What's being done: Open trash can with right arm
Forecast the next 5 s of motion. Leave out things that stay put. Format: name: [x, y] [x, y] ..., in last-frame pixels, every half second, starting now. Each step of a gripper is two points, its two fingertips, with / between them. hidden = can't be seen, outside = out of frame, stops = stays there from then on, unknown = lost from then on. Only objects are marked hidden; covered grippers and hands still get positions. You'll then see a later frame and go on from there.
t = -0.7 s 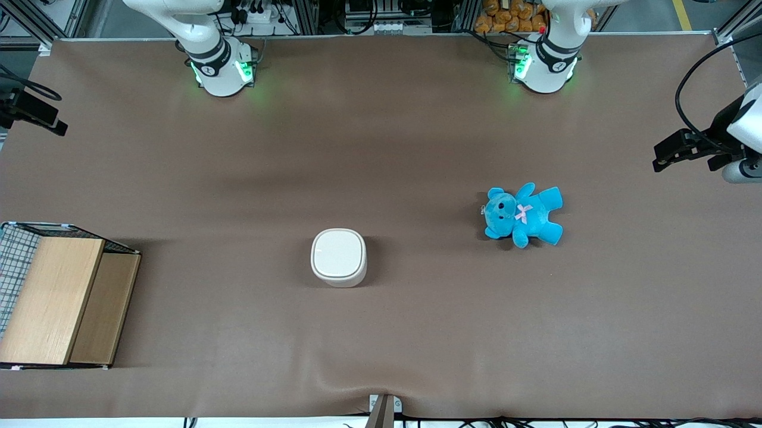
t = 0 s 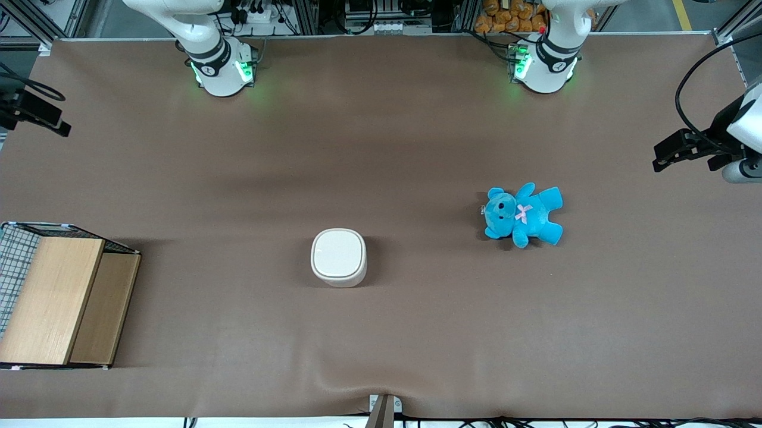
gripper: [19, 127]/[68, 132] [97, 158]/[145, 156] [194, 207]/[238, 202] [257, 229]/[283, 226] [298, 240]/[298, 240] [314, 239]/[315, 239] [321, 244]/[322, 244] [323, 247]/[323, 247] [323, 246]/[324, 246] [294, 217]/[296, 217] [199, 211]/[232, 214]

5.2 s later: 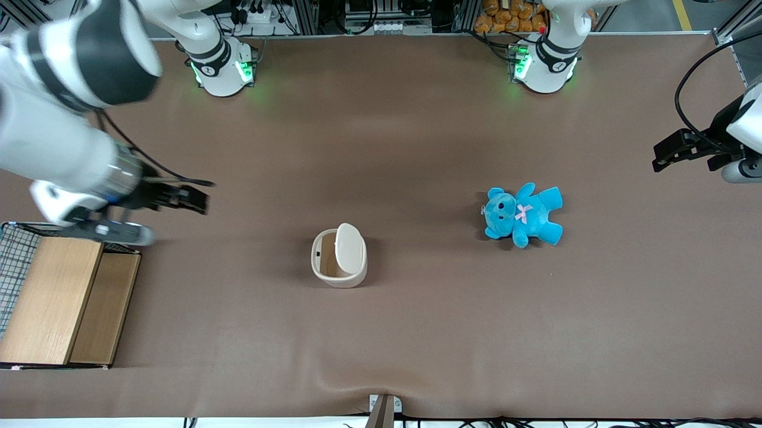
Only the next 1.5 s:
gripper: [161, 206]/[203, 210] [48, 158]/[94, 159] [32, 116]/[81, 119] [24, 111]/[73, 116]

